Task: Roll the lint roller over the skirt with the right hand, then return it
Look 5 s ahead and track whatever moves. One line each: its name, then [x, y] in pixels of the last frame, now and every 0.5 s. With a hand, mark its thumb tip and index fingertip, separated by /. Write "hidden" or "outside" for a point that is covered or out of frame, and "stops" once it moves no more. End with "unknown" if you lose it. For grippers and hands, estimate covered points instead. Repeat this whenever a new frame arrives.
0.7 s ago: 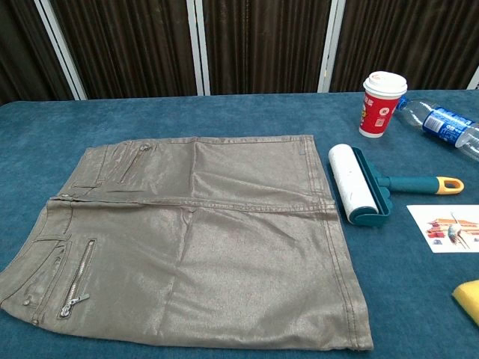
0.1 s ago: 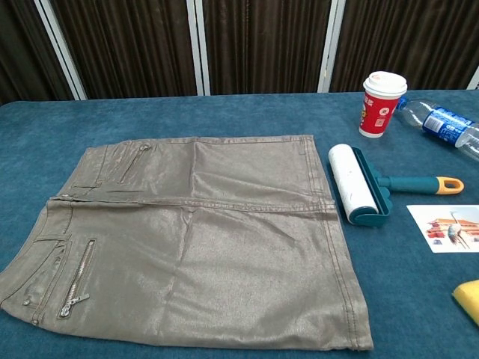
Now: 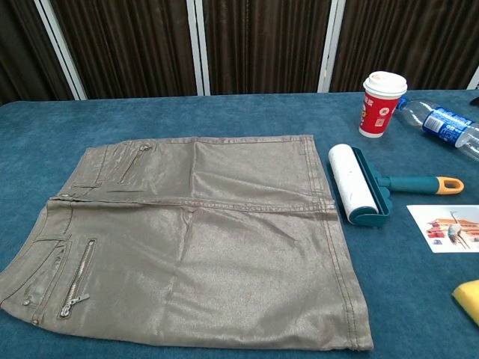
teal lint roller: [376, 185] [376, 185] [376, 185] [375, 181] [349, 171] [316, 159] [225, 248] [264, 226] [324, 189] [254, 251] [237, 259]
right robot hand: [478, 142]/[470, 103] [436, 173]/[410, 137] [415, 191]/[387, 158] [411, 185]/[389, 163] [386, 168]/[363, 150] [355, 148]/[330, 132] [266, 208]/[239, 199] [298, 190]/[275, 182] [357, 159]/[335, 151] [287, 212]/[263, 203] [268, 217]/[242, 207]

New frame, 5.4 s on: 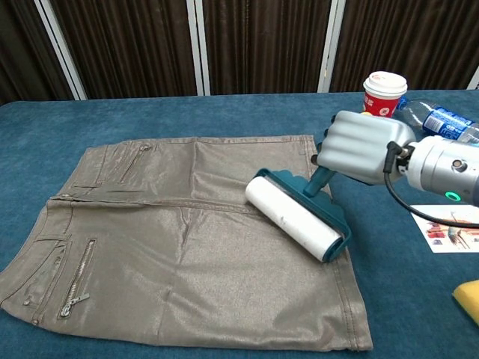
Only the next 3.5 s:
teal lint roller: [305, 204] [302, 206] [240, 275] [264, 246] [351, 194] [387, 185] stops
right robot hand: [336, 171]/[314, 162] [334, 171]/[311, 163] [273, 233]/[247, 223] [293, 209]/[269, 197] [387, 168]/[363, 157] [443, 173]/[397, 144] outside outside

